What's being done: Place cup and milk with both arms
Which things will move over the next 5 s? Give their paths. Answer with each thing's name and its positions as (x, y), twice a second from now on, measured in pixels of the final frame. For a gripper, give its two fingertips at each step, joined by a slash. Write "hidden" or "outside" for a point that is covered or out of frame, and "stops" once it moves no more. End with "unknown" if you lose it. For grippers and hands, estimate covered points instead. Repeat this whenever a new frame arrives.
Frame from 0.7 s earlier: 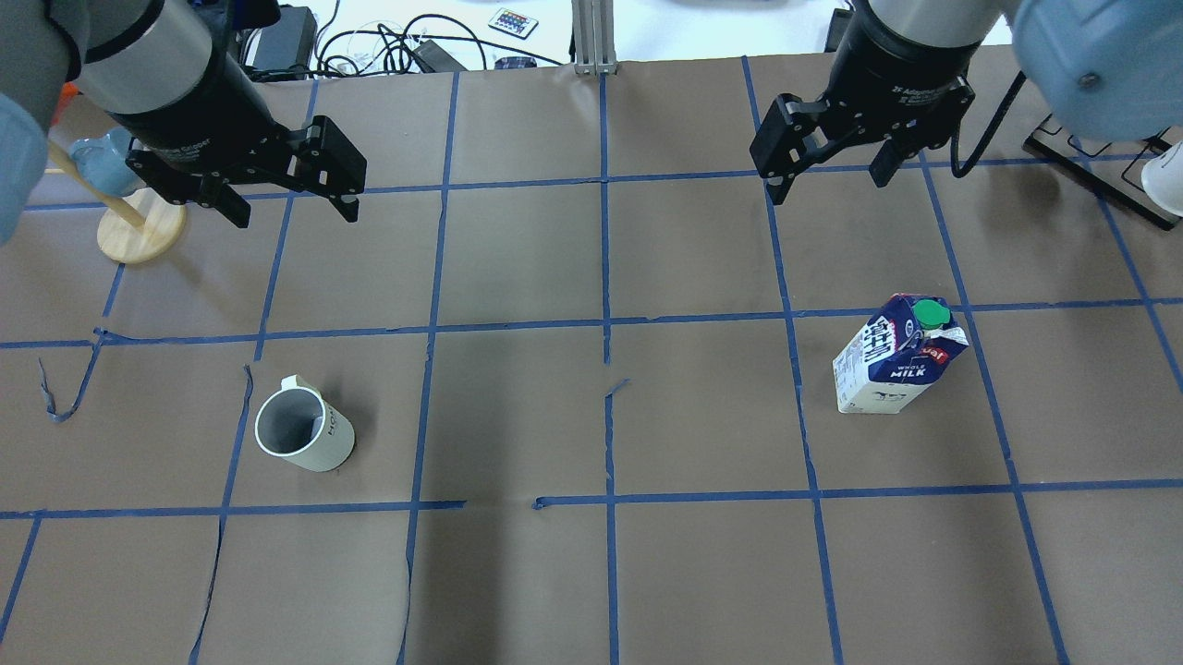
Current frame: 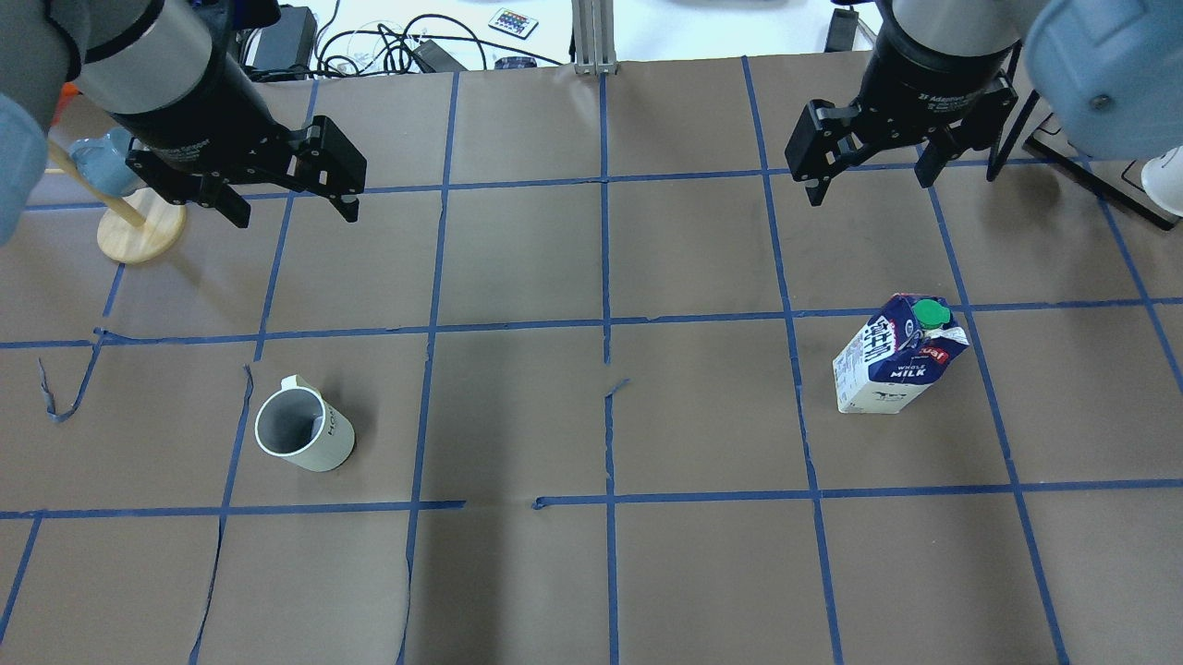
robot's left gripper: (251, 220)/(350, 212) (252, 221)/(350, 213) (252, 222)/(351, 215) (253, 223)/(351, 216) (257, 240)/(354, 234) (261, 315)/(348, 309) (258, 400)/(336, 393) (272, 420)/(346, 411) (290, 431)/(354, 422) (314, 431)/(347, 426) (326, 414)/(330, 413)
robot's right gripper: (814, 198)/(914, 182) (815, 192)/(915, 176) (812, 192)/(912, 179) (810, 192)/(910, 180) (812, 198)/(911, 186) (850, 242)/(944, 234) (880, 293)/(967, 287) (901, 329)/(984, 328) (886, 332)/(962, 337) (890, 336)/(938, 340) (899, 316)/(935, 319)

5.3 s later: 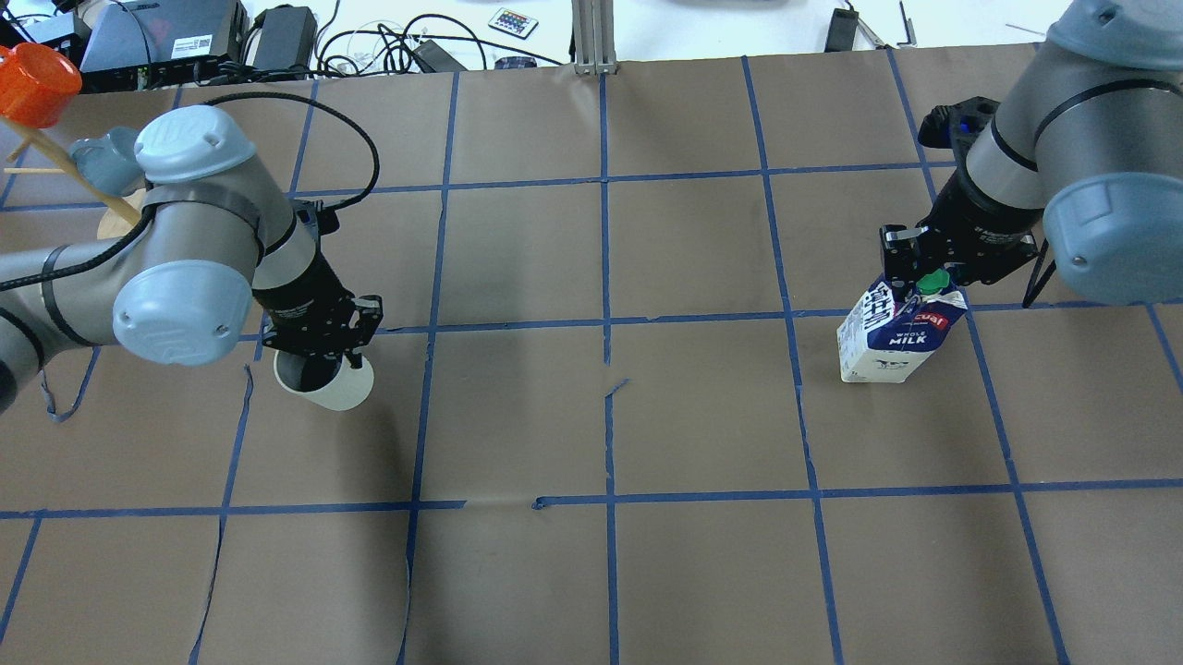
white mug: (323, 369) (427, 358) (514, 358) (580, 335) (602, 327) stops
blue and white milk carton: (898, 325) (898, 306) (887, 271) (836, 214) (793, 221) (745, 249) (697, 279) (678, 287) (673, 303) (672, 307) (665, 309)
robot's left gripper: (354, 365)/(358, 364) (459, 340)/(463, 338) (542, 340)/(545, 337) (610, 318)/(613, 316) (621, 315)/(634, 307) (568, 284)/(626, 256) (480, 289)/(564, 273) (338, 305)/(434, 307) (260, 253)/(355, 261) (249, 223)/(345, 224) (241, 223)/(340, 217)
robot's right gripper: (898, 294)/(932, 296) (900, 286)/(928, 287) (885, 239)/(913, 238) (835, 174)/(861, 174) (790, 180)/(815, 179) (742, 223)/(767, 222) (684, 249)/(709, 247) (667, 258)/(692, 258) (660, 276)/(684, 276) (659, 278)/(683, 278) (653, 283)/(677, 283)

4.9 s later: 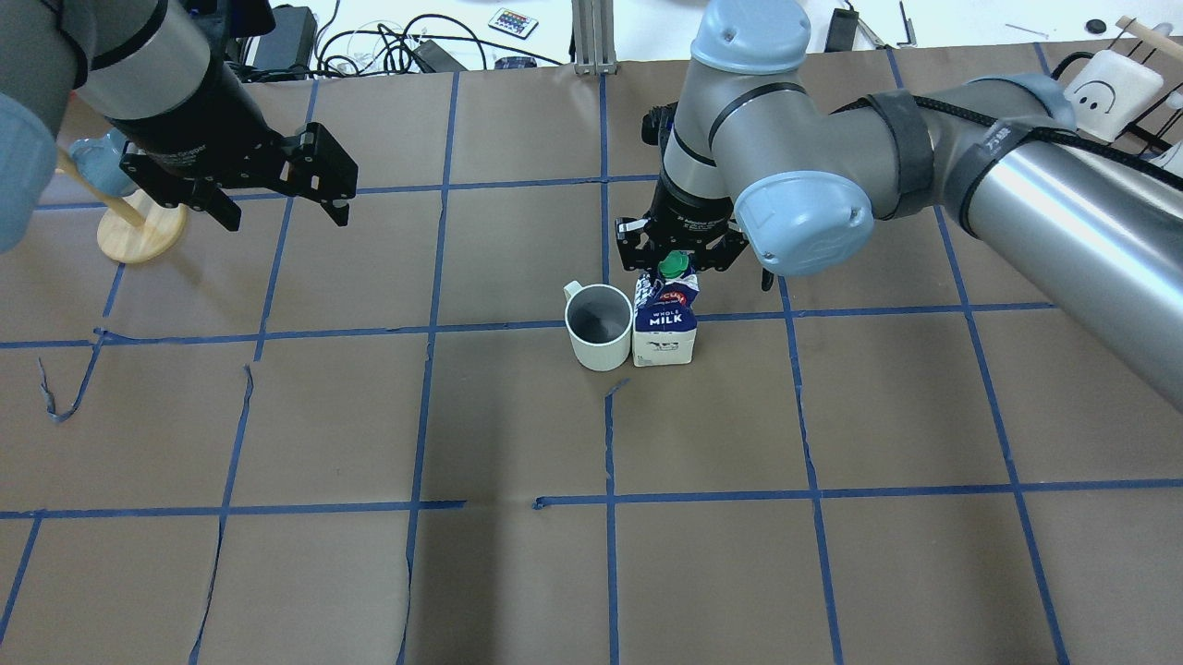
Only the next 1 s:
robot's right gripper: (653, 282)/(677, 283) (640, 281)/(693, 281) (665, 181)/(745, 177)

